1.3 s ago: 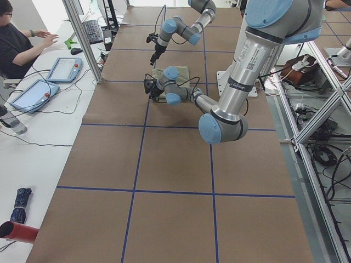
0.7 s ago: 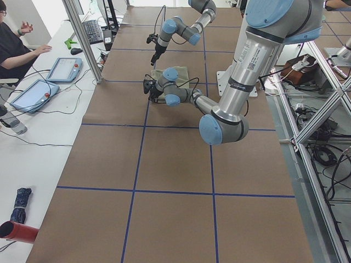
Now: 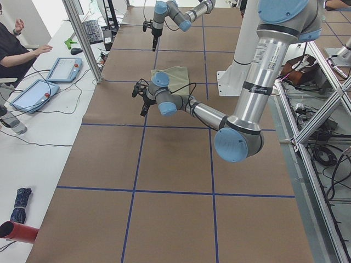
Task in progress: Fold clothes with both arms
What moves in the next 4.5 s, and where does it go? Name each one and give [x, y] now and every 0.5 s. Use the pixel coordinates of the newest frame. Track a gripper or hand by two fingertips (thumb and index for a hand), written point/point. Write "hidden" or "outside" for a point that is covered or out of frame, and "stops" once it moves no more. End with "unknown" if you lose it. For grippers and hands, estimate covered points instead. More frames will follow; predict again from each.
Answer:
human hand on the left: [16, 21]/[20, 19] [19, 23]/[22, 22] [22, 24]/[25, 24] [18, 20]/[19, 18] [12, 15]/[10, 9] [6, 18]/[5, 14] [0, 21]/[0, 18] [4, 22]/[4, 19] [8, 23]/[7, 20] [12, 24]/[11, 21]
robot's left gripper: [142, 114]/[146, 102] [128, 139]/[138, 127] [126, 177]/[139, 162] [148, 194]/[157, 175] [156, 196]/[163, 176] stops
robot's right gripper: [154, 53]/[155, 46] [157, 24]/[155, 18] [173, 9]/[171, 4] [180, 9]/[179, 4] stops

